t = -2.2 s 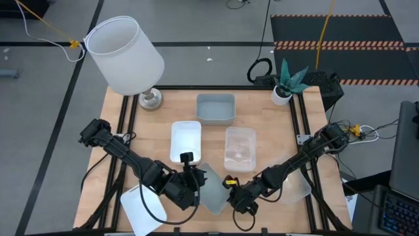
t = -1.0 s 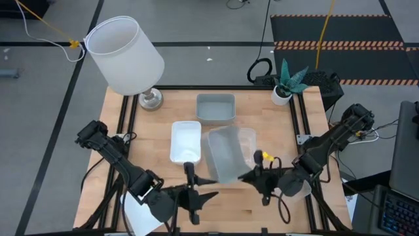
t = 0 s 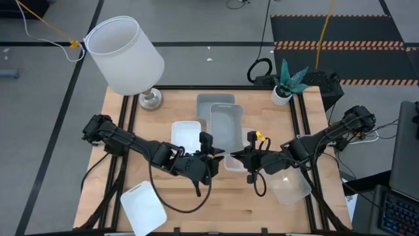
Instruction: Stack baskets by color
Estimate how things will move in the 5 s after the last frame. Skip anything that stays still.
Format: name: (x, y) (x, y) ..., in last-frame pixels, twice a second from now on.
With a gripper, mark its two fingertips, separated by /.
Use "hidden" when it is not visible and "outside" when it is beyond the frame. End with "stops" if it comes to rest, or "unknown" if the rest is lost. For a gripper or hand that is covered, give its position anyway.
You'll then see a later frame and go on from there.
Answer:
gray plastic basket: (225, 130) (224, 131) (224, 132) (228, 133) (230, 150) (230, 177) (227, 178) (226, 177) (227, 178) (229, 177) (231, 176)
robot's left gripper: (225, 151)/(224, 156) (224, 155)/(223, 159) (222, 151)/(222, 158) (220, 158)/(220, 158) (214, 170)/(214, 170) (207, 186)/(206, 186) (203, 186)/(203, 186) (203, 186)/(203, 186) (204, 183)/(204, 184) (212, 177)/(208, 182) (211, 180)/(208, 185)
robot's right gripper: (230, 154)/(230, 154) (230, 158)/(230, 158) (229, 158)/(229, 157) (229, 162)/(229, 158) (249, 179)/(245, 166) (254, 194)/(249, 182) (249, 195)/(245, 185) (237, 188)/(235, 179) (237, 186)/(236, 185) stops

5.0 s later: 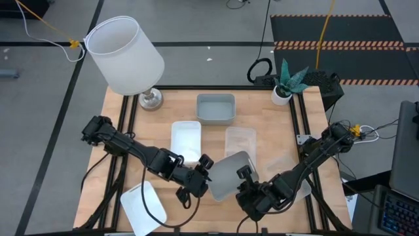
gray plastic basket: (231, 176) (230, 174) (228, 172) (227, 171) (227, 171) (227, 171) (227, 171) (228, 169) (229, 163) (230, 155) (227, 120)
robot's left gripper: (211, 180)/(208, 185) (207, 185)/(207, 185) (207, 183)/(206, 183) (206, 183)/(206, 183) (206, 183)/(206, 183) (206, 183)/(206, 183) (206, 184)/(206, 184) (209, 180)/(208, 181) (210, 169)/(208, 181) (199, 182)/(200, 196) (193, 195)/(196, 206)
robot's right gripper: (237, 188)/(237, 188) (234, 192)/(233, 189) (233, 192)/(231, 188) (235, 187)/(234, 186) (236, 188)/(235, 185) (235, 186)/(235, 186) (235, 186)/(234, 183) (235, 183)/(235, 183) (235, 181)/(235, 181) (233, 174)/(233, 174) (229, 134)/(229, 134)

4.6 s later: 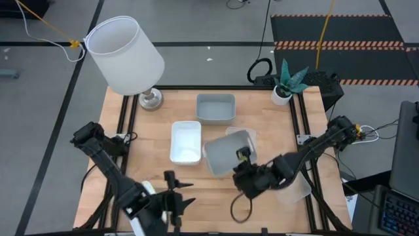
gray plastic basket: (230, 153) (226, 111) (219, 90) (216, 89) (216, 93) (217, 96) (214, 100) stops
robot's left gripper: (195, 185)/(196, 198) (196, 195)/(199, 206) (207, 197)/(211, 206) (208, 192)/(212, 202) (207, 195)/(210, 205) stops
robot's right gripper: (233, 168)/(233, 168) (226, 127)/(226, 127) (218, 105)/(218, 105) (214, 100)/(214, 100) (214, 104)/(214, 104) (216, 107)/(216, 107) (213, 110)/(213, 110) stops

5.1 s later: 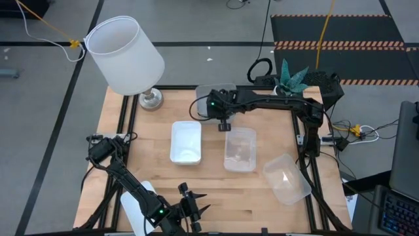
robot's right gripper: (215, 113)/(215, 112) (216, 115)/(216, 111) (227, 117)/(228, 108) (241, 113)/(243, 107) (237, 108)/(237, 108) (235, 110)/(235, 110) (237, 113)/(237, 113) (254, 143)/(254, 143) (273, 181)/(273, 181) (296, 202)/(294, 196) (295, 204)/(292, 196)

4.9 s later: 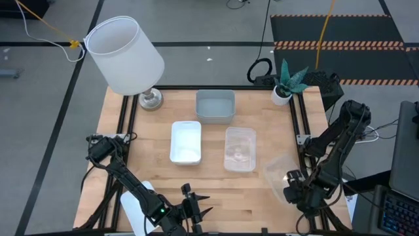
clear plastic basket: (287, 179) (287, 177) (287, 176) (288, 172) (288, 172) (282, 161) (275, 152) (262, 149) (251, 134) (249, 132) (244, 137)
robot's right gripper: (296, 204)/(292, 196) (297, 204)/(294, 199) (294, 195)/(294, 195) (294, 191)/(293, 186) (296, 189)/(296, 189) (292, 176)/(292, 176) (284, 173)/(284, 173) (268, 168)/(268, 168) (258, 154)/(258, 154) (250, 153)/(250, 153) (245, 157)/(245, 157)

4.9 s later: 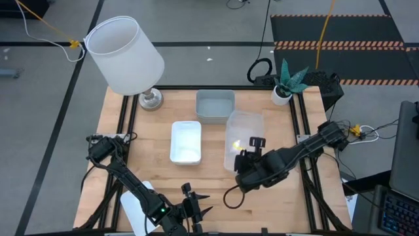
clear plastic basket: (244, 136) (243, 138) (242, 139) (242, 144) (241, 147) stops
robot's left gripper: (210, 197)/(213, 207) (210, 198)/(213, 208) (210, 198)/(213, 208) (210, 198)/(213, 208) (210, 198)/(213, 208) (210, 198)/(213, 208) (208, 198)/(210, 208) (206, 195)/(208, 206) (200, 198)/(201, 209) (175, 211)/(177, 221) (149, 230)/outside
robot's right gripper: (246, 157)/(246, 156) (244, 158)/(244, 158) (243, 160)/(243, 160) (244, 163)/(244, 163) (241, 174)/(239, 163) (239, 176)/(237, 162) (245, 176)/(245, 163) (259, 173)/(259, 159) (265, 164)/(264, 154) (266, 159)/(266, 157) (266, 160)/(266, 159)

